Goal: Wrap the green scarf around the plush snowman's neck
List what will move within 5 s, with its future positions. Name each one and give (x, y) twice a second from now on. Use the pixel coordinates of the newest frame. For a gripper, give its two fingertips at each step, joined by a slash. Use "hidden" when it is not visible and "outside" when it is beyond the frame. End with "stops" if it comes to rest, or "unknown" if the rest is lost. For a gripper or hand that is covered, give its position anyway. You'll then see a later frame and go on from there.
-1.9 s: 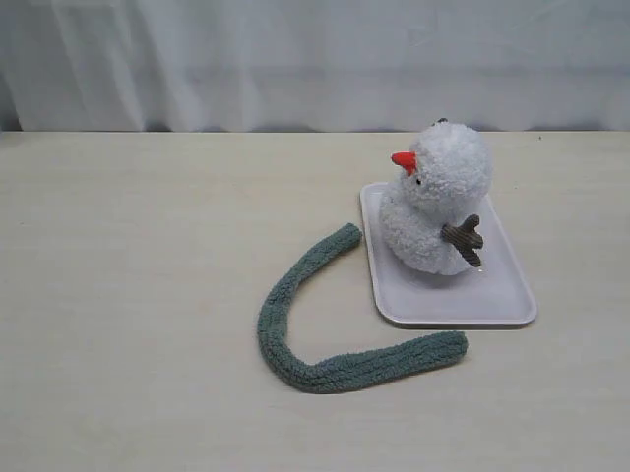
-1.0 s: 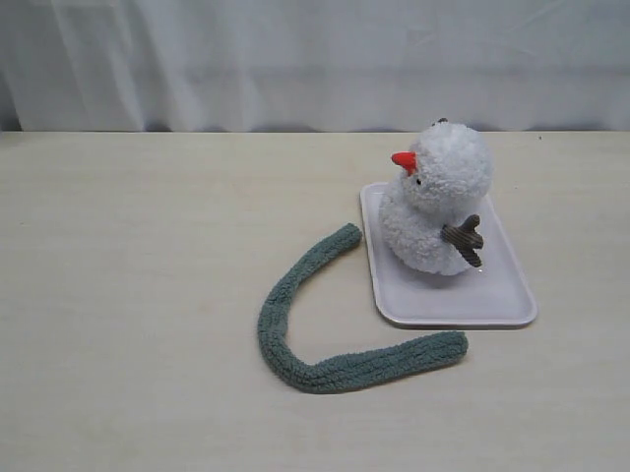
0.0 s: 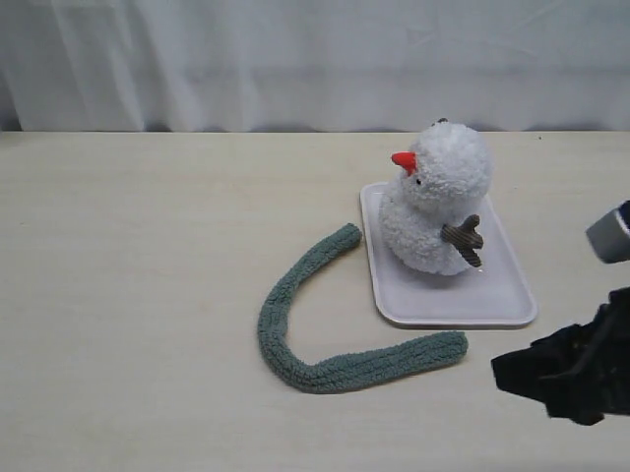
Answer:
green scarf: (341, 329) (341, 329) (341, 329) (341, 329) (342, 329) (350, 318) (298, 282) (297, 222) (379, 187) (430, 164) (440, 153)
robot's right gripper: (500, 367)/(539, 353) (337, 385)/(379, 345) (263, 341)/(302, 309) (270, 357)/(304, 325) (276, 363)/(311, 333) (295, 350)/(298, 347) (230, 276)/(234, 272) (280, 155)/(284, 151) (438, 93)/(442, 92) (468, 95)/(472, 95) (506, 89)/(510, 89)

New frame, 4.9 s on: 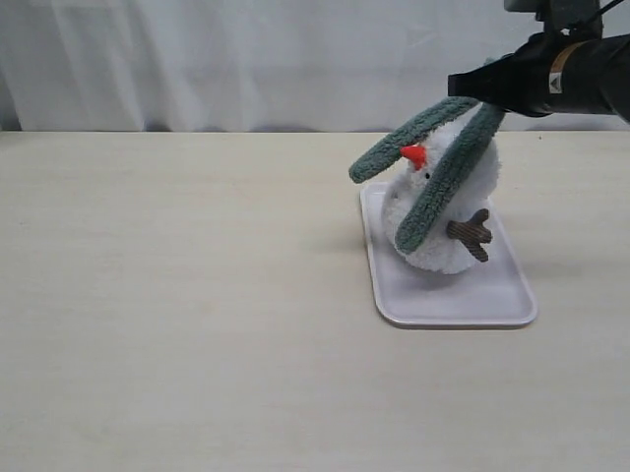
green scarf: (439, 149) (444, 165) (451, 163) (450, 151) (442, 155) (446, 170) (453, 173) (449, 182) (452, 190) (452, 195) (453, 201)
robot's right gripper: (492, 86)/(496, 86) (510, 126)/(514, 126) (521, 153)/(525, 153) (503, 76)/(507, 75) (448, 80)/(452, 79) (481, 106)/(485, 105) (506, 145)/(510, 144) (500, 165)/(509, 164) (496, 166)/(533, 160) (451, 173)/(457, 170) (452, 228)/(455, 226)

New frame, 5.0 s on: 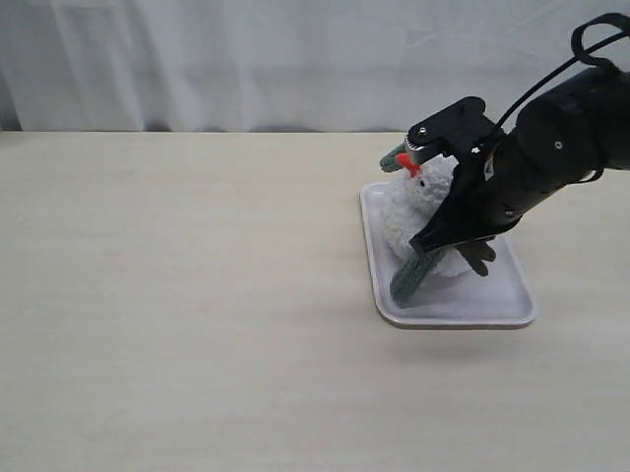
green scarf: (453, 201) (453, 201) (453, 201) (454, 201) (455, 201) (438, 206) (410, 214) (407, 215) (407, 213) stops
white plush snowman: (437, 201) (436, 200) (436, 200) (437, 200) (437, 200) (423, 204) (400, 210) (396, 211) (394, 209) (390, 208) (388, 209)
white rectangular tray: (445, 257) (445, 257) (445, 257) (445, 257) (445, 257) (432, 260) (411, 266) (407, 267) (404, 266) stops
robot's right gripper: (452, 228)/(455, 226) (438, 218)/(442, 216) (474, 184)/(515, 172) (552, 286)/(596, 290) (519, 295)/(558, 298) (517, 293)/(530, 293) (480, 272)/(482, 270) (499, 257)/(504, 254) (494, 296)/(521, 290) (493, 291)/(504, 289) (483, 294)/(512, 291)

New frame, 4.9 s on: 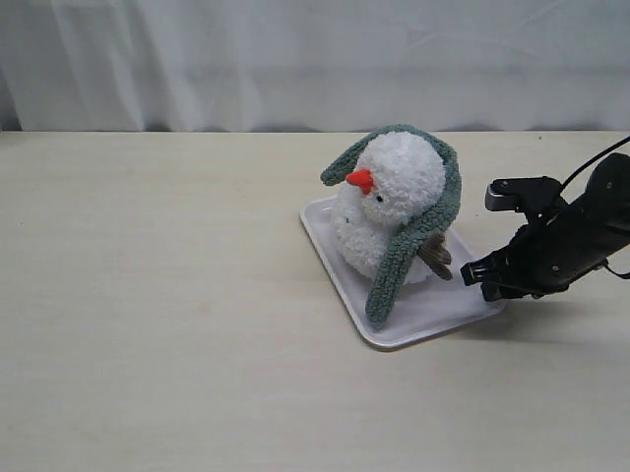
green scarf: (404, 211) (399, 215) (394, 218) (397, 215) (400, 214) (400, 215) (401, 215) (394, 211) (384, 207) stops
white plush snowman: (389, 208) (386, 213) (384, 218) (396, 219) (404, 220) (405, 220) (405, 220) (398, 218) (389, 215) stops
robot's right gripper: (484, 292)/(512, 289) (488, 291)/(500, 290) (487, 281)/(495, 274) (498, 251)/(499, 248) (496, 235)/(517, 223) (519, 279)/(546, 287) (499, 291)/(522, 305) (491, 294)/(514, 308) (484, 289)/(486, 290) (482, 262)/(505, 271) (488, 298)/(516, 311)

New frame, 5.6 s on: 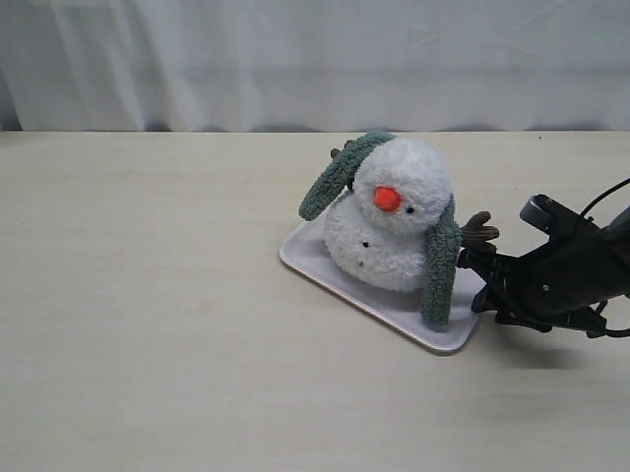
green scarf: (387, 208) (386, 208) (385, 207) (384, 209) (382, 219) (379, 230) (377, 232) (376, 232) (374, 232) (371, 229) (371, 226)
white plush snowman: (392, 215) (391, 215) (390, 215) (389, 217) (391, 231) (392, 244) (391, 247) (389, 247) (387, 246) (385, 244) (383, 240)
white rectangular tray: (395, 268) (394, 268) (393, 267) (391, 269) (390, 280) (388, 292) (387, 293) (385, 293) (384, 292) (382, 289) (381, 287)
robot's right gripper: (475, 305)/(501, 319) (484, 306)/(488, 307) (470, 300)/(490, 308) (468, 308)/(480, 314) (471, 304)/(482, 306) (481, 284)/(488, 283) (475, 287)/(490, 284) (466, 283)/(490, 284) (471, 286)/(488, 287) (469, 295)/(485, 296) (475, 289)/(484, 291)

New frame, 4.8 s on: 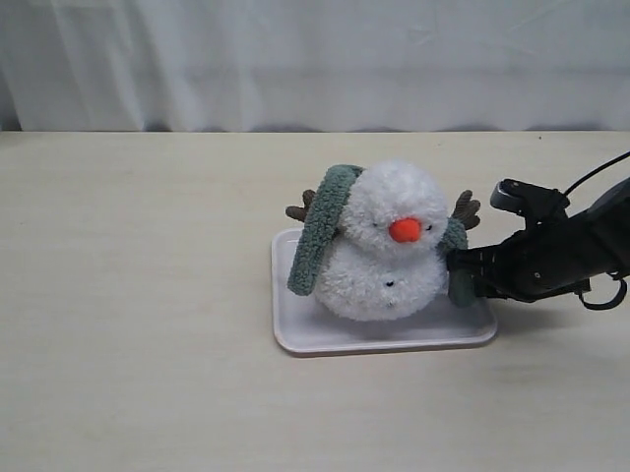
robot's right gripper: (474, 292)/(483, 293) (475, 288)/(484, 290) (468, 285)/(493, 289) (480, 273)/(506, 274) (508, 181)/(538, 181) (477, 146)/(480, 146) (335, 84)/(339, 83) (310, 117)/(314, 116) (393, 90)/(396, 89) (352, 88)/(356, 87) (369, 119)/(373, 118)

